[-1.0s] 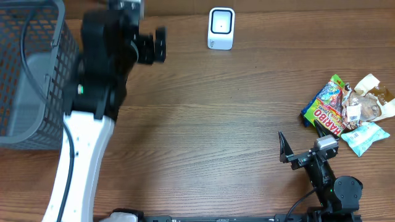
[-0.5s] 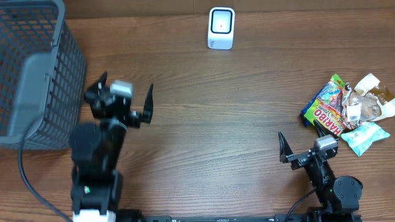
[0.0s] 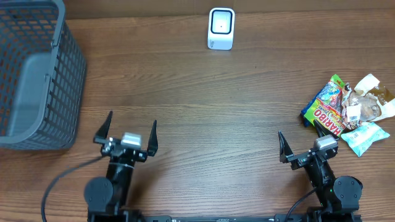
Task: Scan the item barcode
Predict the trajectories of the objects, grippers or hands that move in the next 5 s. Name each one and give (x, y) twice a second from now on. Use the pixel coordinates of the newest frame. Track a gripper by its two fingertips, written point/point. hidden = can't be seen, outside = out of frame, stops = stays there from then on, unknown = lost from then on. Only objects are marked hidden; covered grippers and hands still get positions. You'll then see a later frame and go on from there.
robot's left gripper: (111, 113)/(149, 120) (114, 123)/(150, 128) (114, 128)/(148, 133) stops

